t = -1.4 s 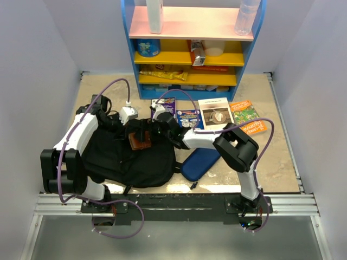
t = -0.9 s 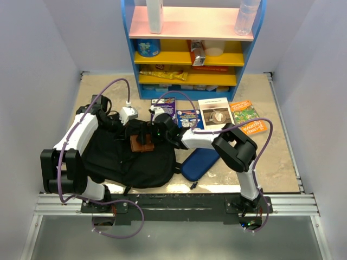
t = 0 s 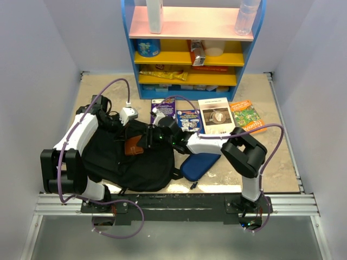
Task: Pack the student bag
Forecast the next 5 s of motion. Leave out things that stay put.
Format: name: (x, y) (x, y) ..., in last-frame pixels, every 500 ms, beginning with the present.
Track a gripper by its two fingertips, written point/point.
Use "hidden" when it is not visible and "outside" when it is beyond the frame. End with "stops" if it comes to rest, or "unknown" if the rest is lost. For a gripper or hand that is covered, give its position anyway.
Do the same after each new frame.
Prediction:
brown leather wallet: (135, 145) (133, 145) (131, 146) (131, 146) (130, 145) (126, 146) hidden hidden hidden hidden hidden
left gripper: (125, 140)/(126, 139) (127, 139)/(128, 138) (128, 138)/(130, 137) (129, 138)/(131, 137) (129, 138)/(131, 137) (129, 139)/(131, 137) (130, 140)/(132, 139) (125, 140)/(127, 139) (114, 140)/(116, 138) (113, 158)/(116, 156) (117, 161)/(121, 158)
right gripper: (137, 146)/(140, 144) (135, 148)/(139, 146) (134, 150)/(138, 149) (135, 150)/(139, 148) (140, 147)/(142, 145) (136, 148)/(138, 146) (136, 152)/(140, 150) (134, 157)/(140, 156) (126, 162)/(133, 162) (134, 166)/(140, 165) (135, 150)/(139, 149)

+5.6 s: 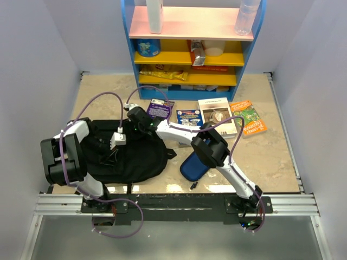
black backpack: (123, 151) (127, 153) (129, 153) (129, 153) (132, 155) (135, 155) stops
left gripper: (113, 166)/(117, 162) (122, 158)/(124, 155) (127, 152)/(129, 151) (128, 150)/(130, 148) (130, 146)/(132, 145) (125, 149)/(128, 147) (126, 159)/(130, 157) (131, 167)/(134, 165) (133, 171)/(136, 169) (133, 163)/(136, 161) (132, 155)/(135, 153)
right gripper: (128, 132)/(131, 131) (140, 140)/(144, 140) (140, 152)/(146, 152) (128, 167)/(134, 166) (133, 171)/(138, 169) (140, 170)/(143, 169) (142, 168)/(145, 167) (144, 168)/(147, 167) (146, 168)/(149, 167) (148, 168)/(151, 167) (150, 167)/(153, 166)

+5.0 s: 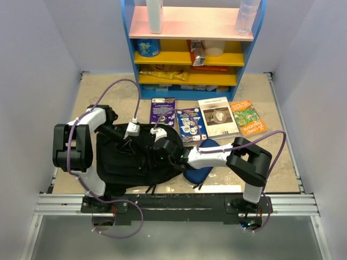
left gripper: (132, 154)/(135, 152) (135, 164)/(138, 162) (138, 169)/(141, 167) (137, 168)/(141, 166) (136, 165)/(139, 163) (135, 164)/(138, 162) (135, 161)/(137, 160) (129, 159)/(131, 158) (128, 163)/(131, 161) (131, 166)/(134, 164) (135, 163)/(137, 162)

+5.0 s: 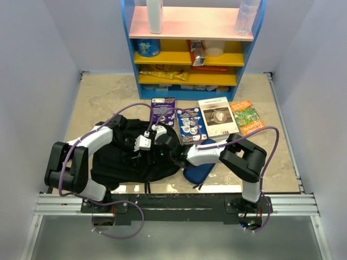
left gripper: (135, 164)/(137, 162) (134, 158)/(136, 157) (130, 159)/(133, 158) (122, 159)/(125, 157) (116, 163)/(120, 161) (118, 165)/(123, 164) (121, 165)/(126, 165) (124, 161)/(127, 160) (124, 155)/(127, 154) (122, 154)/(124, 153) (116, 159)/(120, 158)
right gripper: (150, 164)/(152, 162) (150, 164)/(152, 162) (147, 161)/(151, 159) (142, 156)/(147, 155) (140, 154)/(146, 154) (145, 157)/(150, 158) (148, 159)/(152, 160) (150, 161)/(155, 161) (144, 166)/(148, 167) (137, 167)/(142, 167) (135, 159)/(140, 158)

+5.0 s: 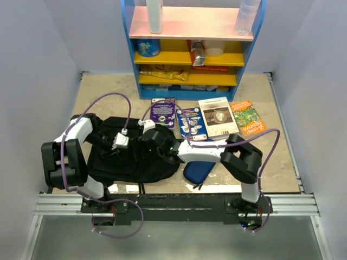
left gripper: (117, 159)/(120, 158) (115, 160)/(118, 159) (114, 160)/(118, 159) (119, 161)/(123, 160) (126, 162)/(130, 161) (129, 161)/(132, 160) (130, 159)/(132, 157) (126, 155)/(128, 154) (124, 157)/(127, 156) (125, 162)/(130, 161) (126, 163)/(130, 163)
right gripper: (135, 159)/(140, 158) (130, 155)/(136, 155) (128, 151)/(132, 151) (131, 152)/(135, 153) (138, 157)/(141, 156) (140, 158)/(143, 158) (140, 158)/(143, 158) (140, 158)/(143, 158) (142, 159)/(144, 158) stops

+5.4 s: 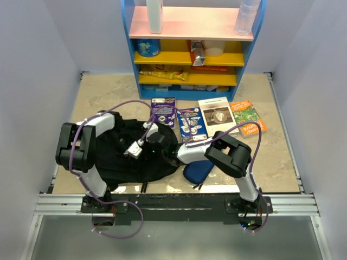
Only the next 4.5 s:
left gripper: (127, 161)/(129, 161) (125, 144)/(127, 143) (124, 147)/(126, 146) (124, 148)/(126, 147) (124, 148)/(126, 147) (124, 146)/(126, 145) (125, 143)/(127, 142) (124, 143)/(126, 142) (122, 146)/(124, 145) (121, 148)/(124, 147)
right gripper: (144, 159)/(146, 158) (144, 156)/(147, 156) (146, 153)/(150, 154) (146, 160)/(150, 162) (137, 164)/(141, 168) (136, 168)/(141, 172) (141, 170)/(145, 173) (141, 170)/(146, 175) (136, 159)/(143, 165) (132, 157)/(139, 161)

